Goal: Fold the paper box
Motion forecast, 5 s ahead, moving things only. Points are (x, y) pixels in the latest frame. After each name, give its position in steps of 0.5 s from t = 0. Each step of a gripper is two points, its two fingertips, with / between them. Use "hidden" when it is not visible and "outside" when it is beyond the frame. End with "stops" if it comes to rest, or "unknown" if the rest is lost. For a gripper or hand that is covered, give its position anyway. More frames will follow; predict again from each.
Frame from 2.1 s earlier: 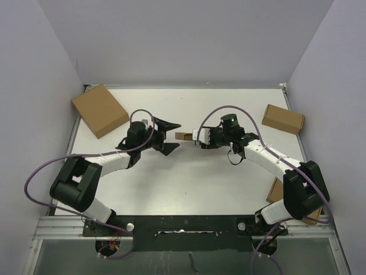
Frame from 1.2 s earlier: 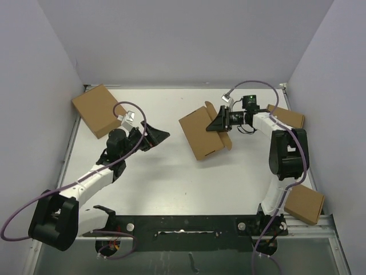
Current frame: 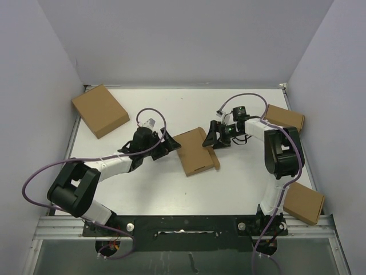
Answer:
robot's left gripper: (168, 152)/(180, 146) (171, 156)/(182, 151) (173, 155)/(182, 152) (174, 154)/(182, 151) (175, 152)/(182, 150) (174, 151)/(182, 148) (172, 148)/(181, 146) (169, 146)/(177, 145) (173, 153)/(181, 151) stops
robot's right gripper: (203, 146)/(212, 148) (202, 150)/(209, 151) (200, 147)/(204, 147) (198, 150)/(202, 150) (198, 151)/(202, 152) (209, 146)/(213, 146) (216, 164)/(215, 146) (216, 181)/(209, 168) (212, 178)/(207, 171) (209, 173)/(207, 170) (207, 171)/(207, 170)

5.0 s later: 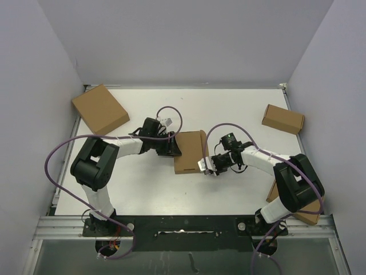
robot's right gripper: (207, 171)/(207, 170) (207, 171)/(206, 170) (207, 171)/(206, 170) (206, 170)/(206, 169) (203, 171)/(203, 170) (202, 172)/(202, 171) (204, 169)/(204, 166) (215, 152)/(220, 149) (204, 156)/(210, 159) (201, 161)/(207, 163) (204, 160)/(208, 161)

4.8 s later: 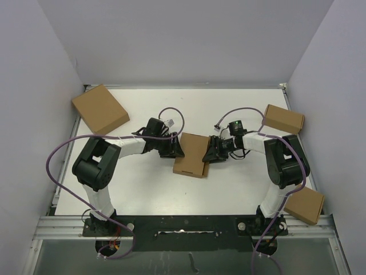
brown paper box with flap: (193, 155) (198, 152) (199, 151) (201, 151) (204, 150) (205, 150) (206, 150) (201, 149) (187, 142) (180, 150) (177, 157)
robot's left gripper: (176, 157)/(184, 155) (167, 155)/(181, 150) (173, 156)/(184, 148) (179, 151)/(189, 144) (183, 150)/(192, 143) (192, 151)/(198, 146) (195, 148)/(198, 146) (189, 148)/(192, 147) (175, 136)/(177, 136) (172, 143)/(174, 145) (170, 148)/(173, 151)
robot's right gripper: (203, 161)/(207, 162) (209, 157)/(212, 159) (211, 156)/(213, 159) (212, 156)/(214, 158) (216, 156)/(218, 158) (217, 156)/(219, 158) (217, 155)/(219, 158) (219, 152)/(223, 154) (222, 143)/(226, 141) (221, 144)/(226, 140) (213, 147)/(218, 143)

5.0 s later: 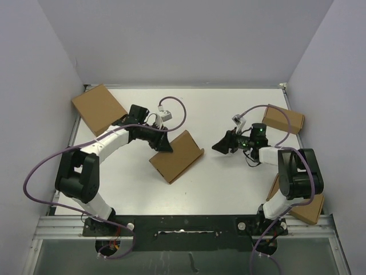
brown paper box with flap: (177, 157) (177, 157) (176, 157) (175, 157) (174, 157) (173, 157) (173, 158) (172, 159) stops
robot's left gripper: (170, 148)/(173, 151) (171, 148)/(173, 150) (171, 148)/(173, 150) (169, 148)/(172, 150) (169, 147)/(171, 150) (166, 147)/(168, 148) (165, 149)/(167, 150) (163, 150)/(165, 150) stops
robot's right gripper: (212, 147)/(218, 144) (205, 148)/(209, 147) (202, 149)/(204, 149) (202, 149)/(205, 148) (200, 153)/(200, 153) (198, 151)/(199, 150) (198, 153)/(198, 152) stops

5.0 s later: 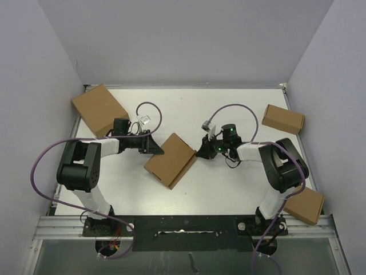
robot's right gripper: (196, 154)/(197, 153) (200, 147)/(203, 145) (197, 153)/(199, 152) (196, 152)/(197, 151) (196, 154)/(196, 153) (195, 155)/(195, 154) (195, 155)/(196, 154) (196, 156)/(197, 154) (196, 151)/(199, 146) (197, 149)/(199, 145) (197, 146)/(198, 141)

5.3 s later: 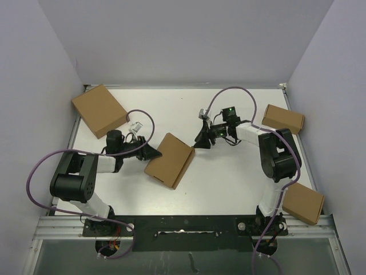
robot's right gripper: (194, 146)/(195, 141) (197, 146)/(197, 141) (194, 149)/(194, 146) (193, 149)/(194, 149) stops

